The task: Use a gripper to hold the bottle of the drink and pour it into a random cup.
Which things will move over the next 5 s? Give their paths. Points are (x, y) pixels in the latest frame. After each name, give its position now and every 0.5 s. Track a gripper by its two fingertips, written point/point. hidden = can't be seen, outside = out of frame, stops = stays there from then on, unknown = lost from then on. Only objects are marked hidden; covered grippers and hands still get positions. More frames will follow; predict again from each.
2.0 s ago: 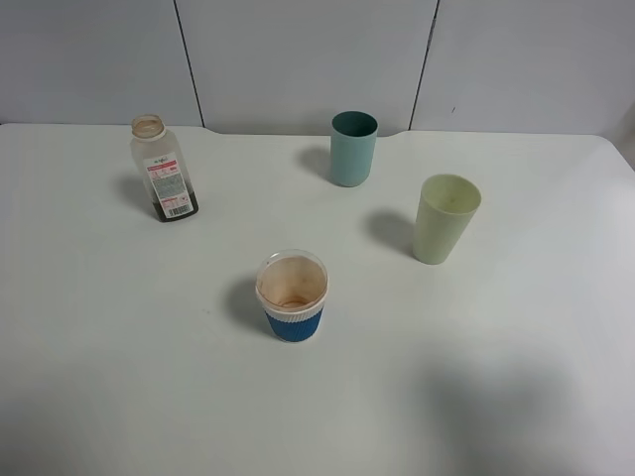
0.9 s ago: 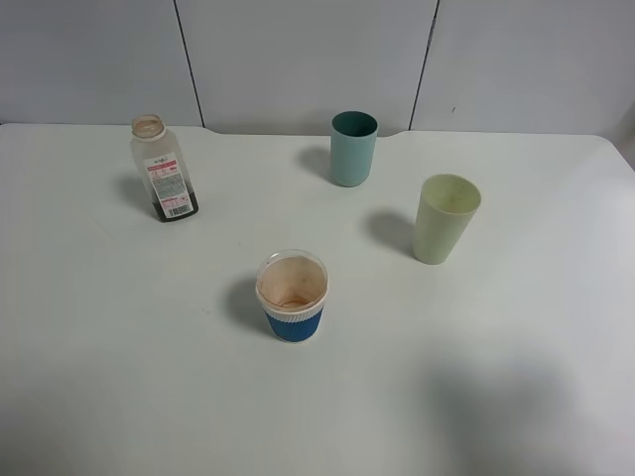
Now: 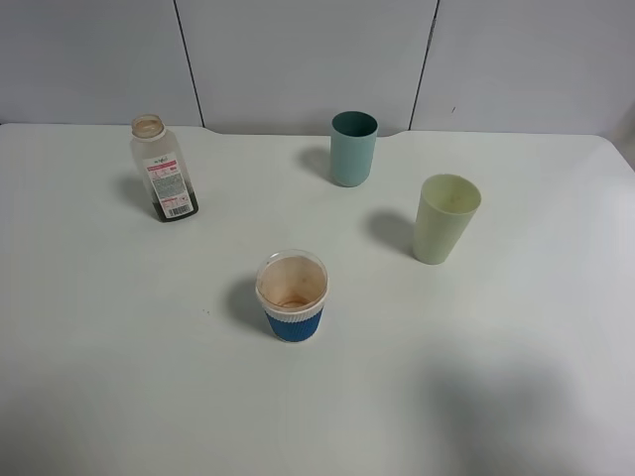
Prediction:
black robot gripper: outside outside outside outside outside outside (119, 232)/(84, 185) (147, 224)/(106, 172) (165, 219)/(124, 165) (179, 203)/(145, 161) (193, 200)/(167, 161)

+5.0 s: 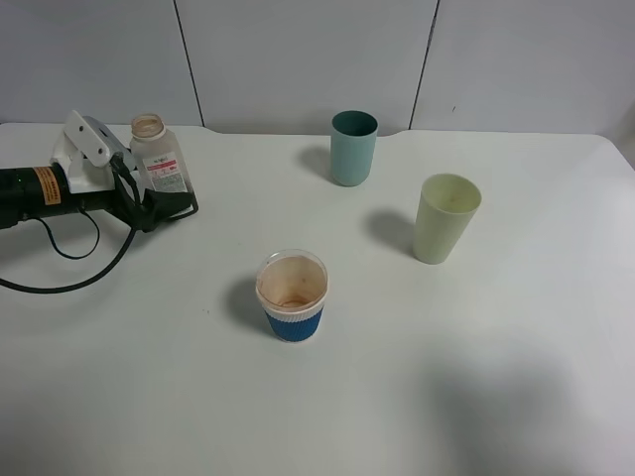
clear plastic drink bottle with pink label: (165, 171) (165, 171) (167, 172) (165, 166) (148, 119) (153, 97) (169, 118) (194, 171) (200, 199) (203, 203) (209, 220)
black robot gripper: (192, 199)/(167, 161) (194, 201)/(170, 163) (182, 189)/(171, 170) (179, 182)/(168, 164) (164, 139)/(145, 120) (163, 126)/(131, 96) (166, 153)/(133, 109) (186, 208)/(164, 142) (193, 239)/(179, 160) (192, 242)/(192, 168) (194, 255)/(202, 187)

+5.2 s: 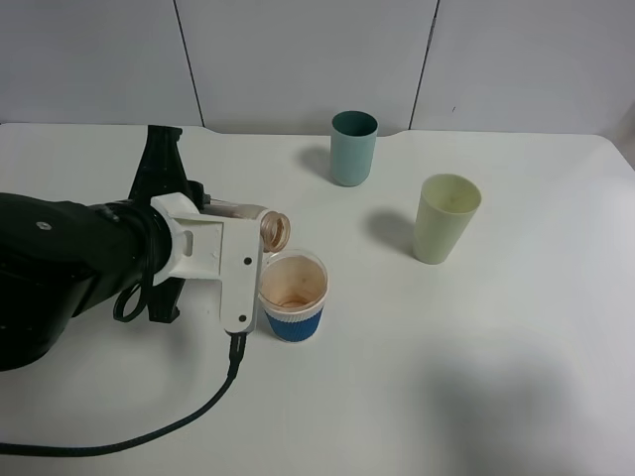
clear plastic drink bottle with pink label: (211, 227) (218, 221) (225, 205) (229, 198) (232, 192) (230, 190) (229, 189) (228, 186) (227, 184) stops
black robot gripper: (195, 260)/(205, 194) (193, 250)/(211, 189) (195, 234)/(218, 177) (199, 226)/(227, 171) (201, 220)/(233, 167) (200, 218)/(232, 165) (199, 216)/(231, 163) (197, 213)/(229, 161) (196, 210)/(227, 159) stops

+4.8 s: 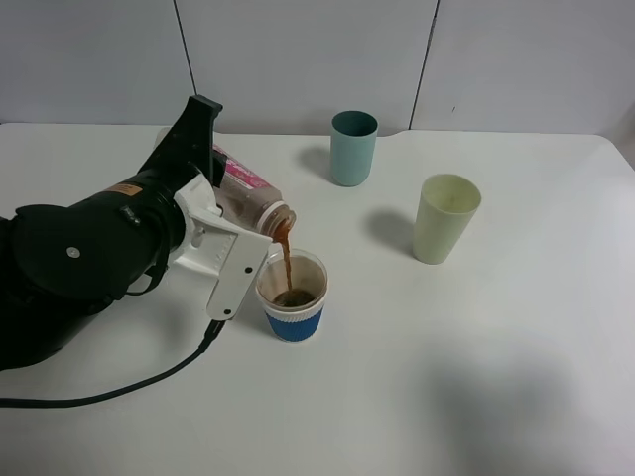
clear plastic drink bottle with pink label: (223, 182) (222, 182) (220, 182) (218, 180) (222, 175) (230, 174) (238, 174) (249, 176) (264, 171) (272, 169) (253, 184)
black robot gripper: (193, 207)/(225, 157) (192, 206)/(225, 156) (190, 204)/(224, 154) (188, 201)/(222, 152) (191, 195)/(227, 147) (198, 191)/(237, 146) (204, 188)/(246, 147) (213, 185)/(258, 149) (228, 176)/(278, 146) (235, 172)/(286, 143) (226, 205)/(260, 157)

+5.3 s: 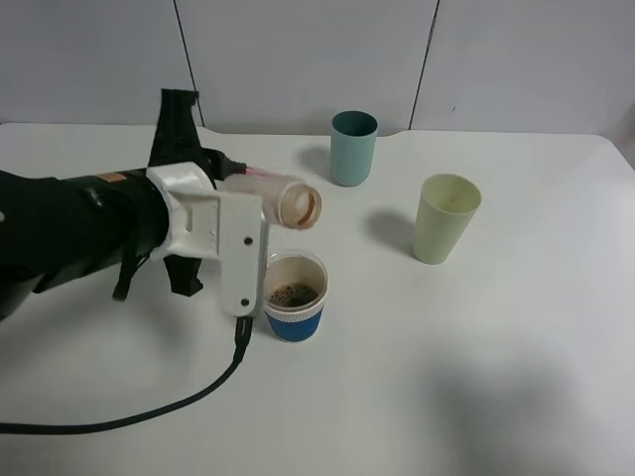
clear plastic drink bottle with pink label: (241, 194) (197, 119) (121, 87) (118, 97) (153, 146) (181, 189) (189, 202) stops
black robot gripper: (220, 227)/(243, 166) (202, 156)/(173, 114) (140, 118)/(107, 87) (140, 120)/(116, 94) (170, 166)/(152, 143) (194, 207)/(181, 186) (202, 220)/(189, 197) (208, 224)/(189, 194) (196, 199)/(164, 159) (134, 102)/(95, 72) (92, 36)/(48, 12)

